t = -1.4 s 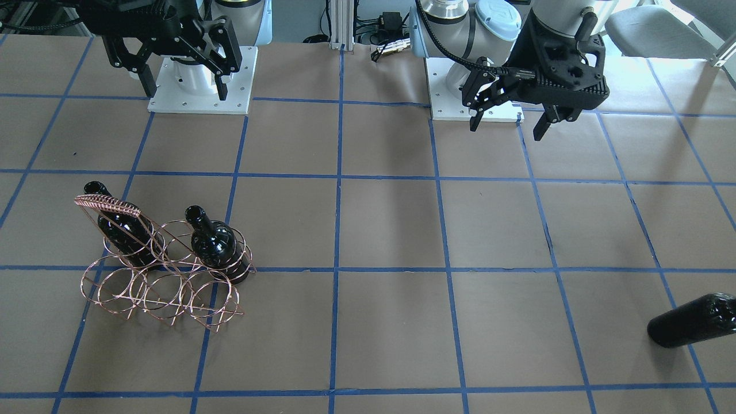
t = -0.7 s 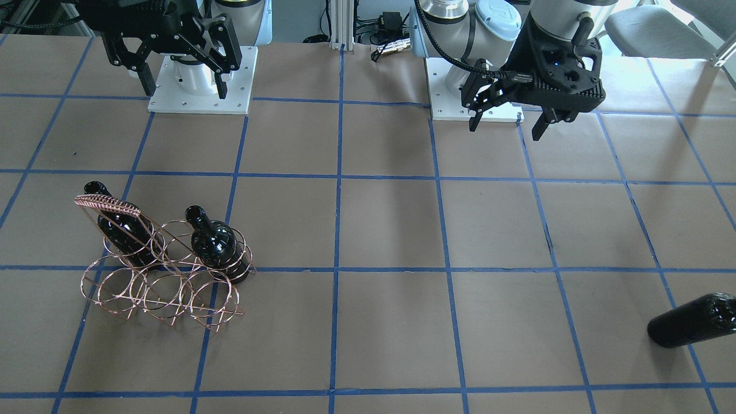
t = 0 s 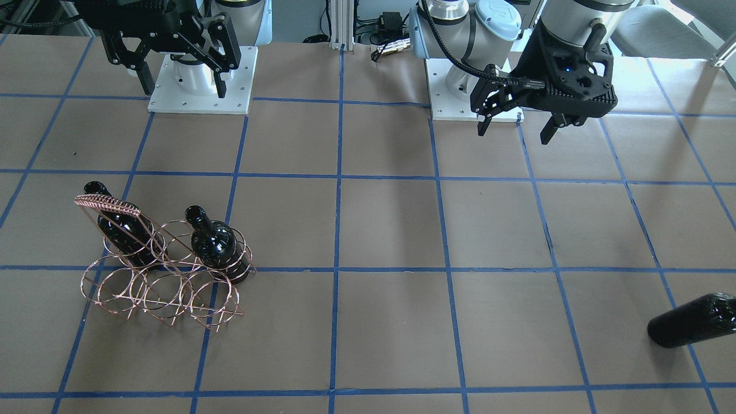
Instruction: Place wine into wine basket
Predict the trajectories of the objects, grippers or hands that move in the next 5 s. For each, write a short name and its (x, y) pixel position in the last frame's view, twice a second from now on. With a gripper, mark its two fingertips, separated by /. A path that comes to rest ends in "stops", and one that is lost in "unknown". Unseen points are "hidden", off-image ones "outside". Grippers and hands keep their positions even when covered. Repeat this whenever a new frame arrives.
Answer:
dark wine bottle: (701, 317) (701, 317) (701, 317) (701, 317) (701, 317) (701, 317) (701, 317) (701, 317) (701, 317) (701, 317) (677, 310)
robot's left gripper: (543, 141)/(485, 134) (569, 153)/(512, 145) (658, 181)/(600, 175) outside/(690, 208) outside/(735, 250) outside outside outside/(730, 315) outside/(728, 304) outside/(728, 301) outside

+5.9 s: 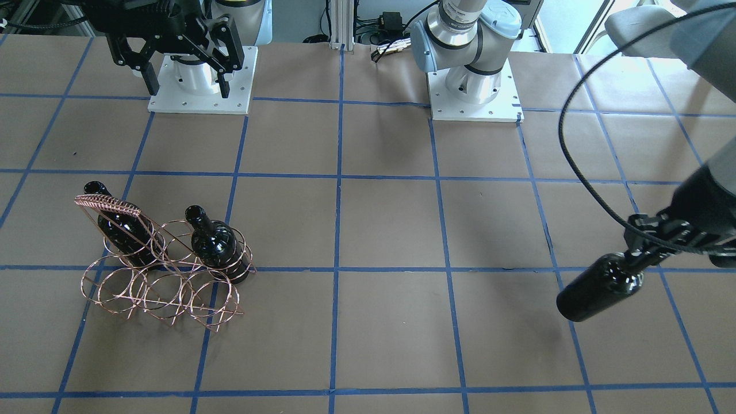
dark wine bottle: (603, 285) (533, 250) (463, 215) (445, 207) (440, 206) stops
robot's left gripper: (643, 257)/(623, 257) (529, 204)/(510, 205) (470, 178)/(452, 179) (458, 175)/(441, 175) (455, 175)/(438, 175) (458, 174)/(435, 175) (488, 159)/(439, 162) (563, 151)/(508, 158) (645, 168)/(590, 173) (673, 177)/(622, 184) (688, 176)/(638, 185)
robot's right gripper: (224, 96)/(158, 93) (224, 96)/(158, 93) (224, 95)/(158, 93) (224, 95)/(158, 92) (225, 95)/(160, 92) (225, 94)/(160, 91) (225, 94)/(161, 91) (248, 96)/(186, 96) (301, 110)/(241, 109) (339, 116)/(283, 113) (429, 137)/(375, 134)

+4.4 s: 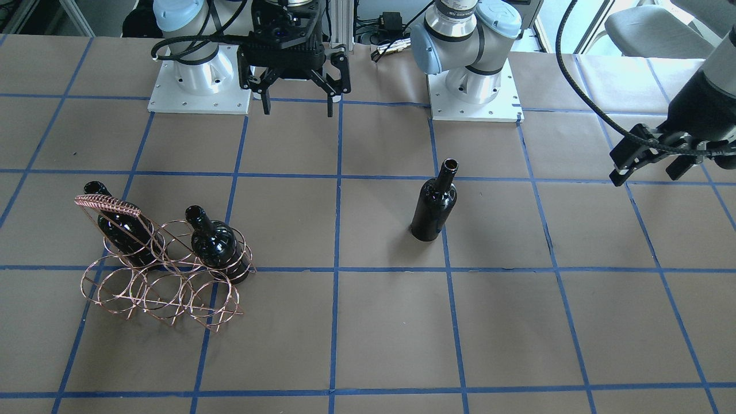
dark wine bottle: (435, 205) (435, 205) (435, 205) (435, 205) (435, 205) (435, 205) (435, 205) (435, 205) (420, 197) (394, 184) (367, 170)
robot's left gripper: (668, 176)/(616, 182) (689, 178)/(639, 187) (677, 174)/(631, 183) (674, 173)/(629, 183) (674, 173)/(628, 182) (669, 173)/(624, 182) (670, 172)/(625, 182) (674, 169)/(628, 179) (671, 170)/(626, 180) (670, 168)/(624, 178) (674, 159)/(627, 170)
robot's right gripper: (331, 115)/(274, 112) (415, 132)/(360, 129) (462, 148)/(411, 143) (466, 160)/(416, 153) (465, 179)/(417, 171) (466, 185)/(418, 178) (463, 185)/(418, 178) (456, 186)/(423, 181) (454, 185)/(429, 182) (451, 184)/(435, 182) (418, 159)/(399, 158)

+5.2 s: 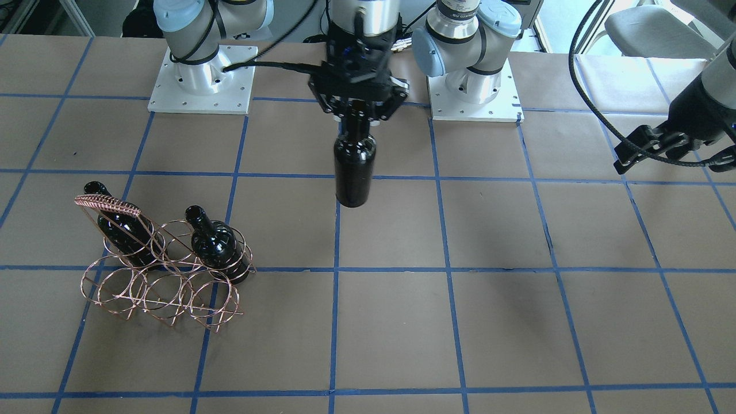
dark wine bottle: (354, 163) (267, 155) (180, 148) (141, 158) (147, 184) (153, 211) (155, 216) (161, 226) (164, 230) (167, 233) (170, 235)
robot's left gripper: (666, 160)/(618, 170) (631, 162)/(578, 167) (620, 156)/(566, 160) (591, 159)/(538, 159) (561, 151)/(507, 148) (553, 148)/(500, 144) stops
robot's right gripper: (357, 130)/(338, 128) (225, 70)/(203, 67) (138, 86)/(115, 82) (128, 125)/(106, 122) (133, 166)/(111, 164) (135, 183)/(114, 181) (134, 189)/(113, 187) (137, 203)/(117, 201) (149, 212)/(129, 210) (157, 213)/(139, 210) (160, 214)/(142, 211)

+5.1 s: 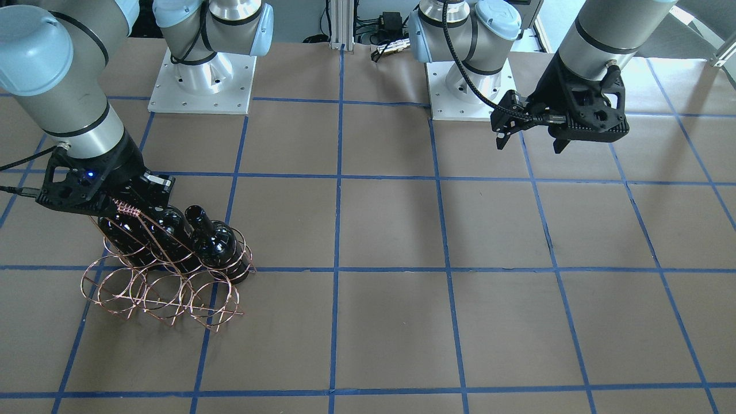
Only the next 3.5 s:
robot's right gripper: (161, 214)/(142, 211) (162, 208)/(114, 202) (195, 143)/(132, 139) (213, 107)/(147, 109) (206, 100)/(140, 107) stops

